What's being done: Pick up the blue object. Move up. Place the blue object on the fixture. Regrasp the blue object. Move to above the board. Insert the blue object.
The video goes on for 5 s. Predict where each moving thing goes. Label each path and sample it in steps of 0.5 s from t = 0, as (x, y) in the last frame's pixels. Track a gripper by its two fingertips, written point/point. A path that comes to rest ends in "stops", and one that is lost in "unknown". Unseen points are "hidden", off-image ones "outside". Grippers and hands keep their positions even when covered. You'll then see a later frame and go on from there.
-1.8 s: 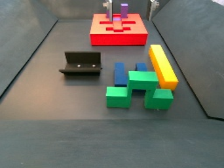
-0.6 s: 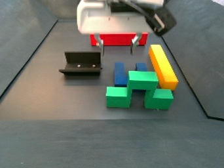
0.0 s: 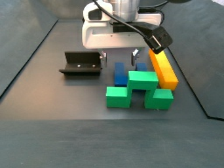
blue U-shaped block: (132, 77) (132, 77) (133, 76) (133, 76) (132, 74) (133, 75) (135, 69) (135, 62) (127, 58) (116, 49) (105, 39)
gripper: (105, 65)/(130, 64) (106, 69)/(131, 68) (107, 69)/(131, 69) (113, 69)/(124, 68) (111, 67)/(122, 67) (112, 68)/(124, 68) (113, 60)/(125, 60) (114, 56)/(126, 56) (106, 50)/(119, 50) (91, 36)/(105, 37) (82, 27)/(94, 27)

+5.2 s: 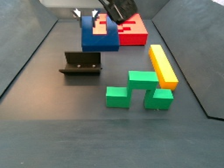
blue U-shaped block: (100, 34) (95, 37) (89, 43) (84, 51) (80, 54) stops
gripper: (80, 24)/(92, 25) (75, 25)/(88, 24) (72, 37)/(84, 37) (67, 41)/(78, 41) (59, 45)/(79, 45) (55, 39)/(80, 40) (57, 36)/(81, 34) (59, 31)/(82, 29) (59, 32)/(82, 30) (59, 34)/(84, 32) (63, 34)/(88, 30)

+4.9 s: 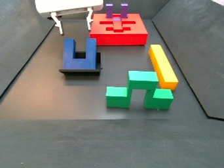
blue U-shaped block: (80, 54) (80, 54) (80, 54) (80, 54) (80, 54) (80, 54) (77, 53) (75, 53) (76, 53) (75, 53) (68, 20)
gripper: (62, 34)/(88, 30) (65, 34)/(90, 31) (61, 40)/(85, 40) (52, 44)/(77, 46) (49, 44)/(75, 44) (52, 46)/(78, 44) (57, 46)/(73, 45) (58, 45)/(69, 44) (58, 45)/(70, 45) (58, 45)/(69, 45) (46, 6)/(60, 5)

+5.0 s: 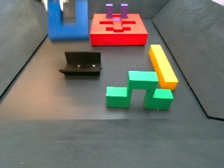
blue U-shaped block: (68, 20) hidden hidden hidden hidden hidden (114, 1) (115, 8) (118, 13) (120, 17) (119, 19)
gripper: (46, 6)/(60, 5) outside outside outside outside outside outside (99, 0)/(109, 1) (102, 7)/(111, 8) (106, 8)/(115, 9) (104, 10)/(114, 11)

